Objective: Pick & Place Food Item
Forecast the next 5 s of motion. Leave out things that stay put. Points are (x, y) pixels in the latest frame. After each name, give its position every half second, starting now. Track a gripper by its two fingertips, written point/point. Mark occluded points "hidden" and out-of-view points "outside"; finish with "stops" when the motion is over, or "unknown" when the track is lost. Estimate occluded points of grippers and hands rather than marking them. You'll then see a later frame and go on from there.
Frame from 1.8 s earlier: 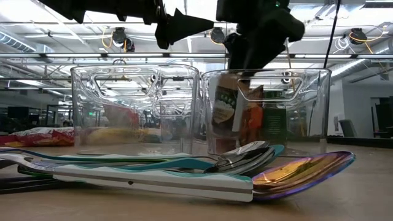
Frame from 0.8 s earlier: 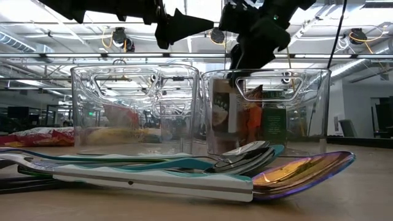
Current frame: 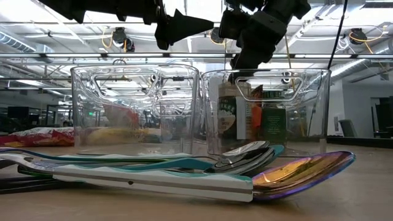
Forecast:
seasoning jar with white label: hidden hidden hidden hidden hidden hidden hidden hidden hidden (122, 1) (202, 9)
robot's left gripper: (214, 22)/outside (204, 14)/outside (71, 44)/outside (1, 52)/outside outside outside outside outside outside outside outside
robot's right gripper: (228, 74)/(226, 87) (262, 7)/(248, 37) outside/(282, 9) outside/(279, 8) outside/(279, 7) outside/(279, 7) outside/(279, 7) outside/(279, 7) outside/(279, 7) outside/(279, 5) outside/(277, 6)

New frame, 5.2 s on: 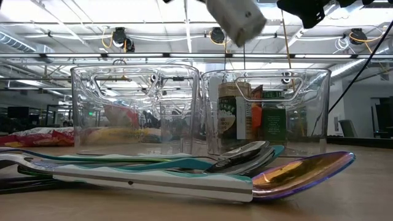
seasoning jar with white label: (235, 12) (233, 58) (232, 104) (240, 113) (246, 112) stops
robot's left gripper: (210, 1)/outside (210, 67)/(216, 58) (215, 88)/(220, 83) (214, 91)/(226, 80) (158, 14)/outside outside outside outside outside outside outside

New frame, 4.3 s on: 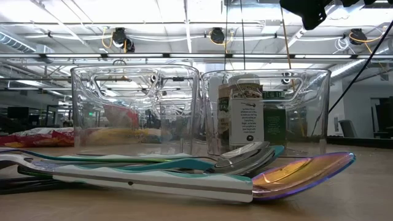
small glass spice jar with barcode: hidden hidden hidden hidden hidden (150, 10) (158, 11) (160, 11) (170, 11) (210, 9) (278, 1)
robot's left gripper: outside outside outside outside outside (152, 16)/outside (160, 17)/outside (161, 15)/outside (162, 14)/outside outside outside
robot's right gripper: outside/(279, 2) outside/(279, 2) outside/(280, 2) outside/(280, 2) outside/(276, 10) outside/(239, 14) outside/(181, 24) outside/(154, 26) (151, 2)/(153, 21) (202, 5)/(200, 22) outside/(262, 9)

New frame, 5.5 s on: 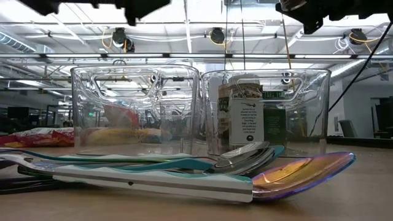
small glass spice jar with barcode: (291, 1) (289, 2) (278, 3) (271, 3) (269, 4) (269, 2) (270, 0) hidden hidden hidden hidden
robot's left gripper: outside (172, 31)/(179, 8) (216, 35)/(220, 5) (237, 5)/outside (269, 3)/outside outside (270, 0)/outside outside outside outside outside
robot's right gripper: outside/(276, 5) outside outside/(257, 8) outside/(256, 10) (257, 4)/(251, 16) outside/(254, 0) outside outside outside outside outside

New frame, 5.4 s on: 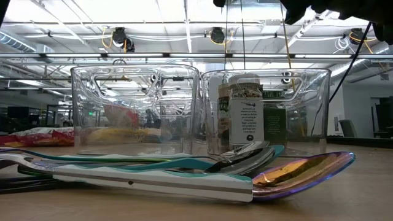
small glass spice jar with barcode: hidden hidden hidden (269, 1) (269, 6) (266, 15) (265, 19) (265, 21) (270, 23) (285, 72) (283, 99)
robot's left gripper: outside outside outside outside (270, 1)/outside (264, 20)/(274, 6) (263, 24)/(273, 10) (263, 23)/(273, 10) (255, 11)/outside outside outside
robot's right gripper: outside outside outside outside/(258, 6) (275, 13)/(268, 30) outside/(257, 11) outside/(253, 20) (266, 9)/(259, 20) (272, 8)/(265, 19) (283, 54)/(276, 61) (279, 82)/(273, 88)

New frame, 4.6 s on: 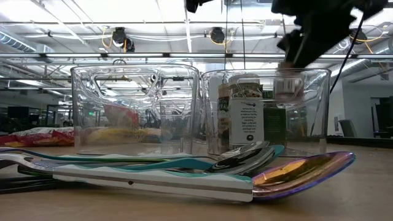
small glass spice jar with barcode: (289, 82) (281, 103) (275, 130) (285, 131) stops
empty clear plastic bin: (135, 110) (135, 110) (135, 110) (135, 110) (135, 110) (135, 110) (135, 110) (135, 110) (136, 111) (143, 111) (148, 112)
robot's left gripper: outside outside outside outside outside (146, 20)/(147, 2) (147, 37)/(148, 19) (109, 73)/(99, 56) (86, 116)/(78, 107) (104, 114)/(100, 105) (105, 113)/(101, 105)
robot's right gripper: (285, 67)/(278, 73) (277, 87)/(271, 93) (275, 120)/(270, 122) (277, 92)/(265, 102) outside/(279, 30) outside/(293, 14) (302, 14)/(289, 38) (315, 81)/(301, 92) (321, 120)/(303, 119) (299, 120)/(286, 115) (299, 121)/(285, 115)

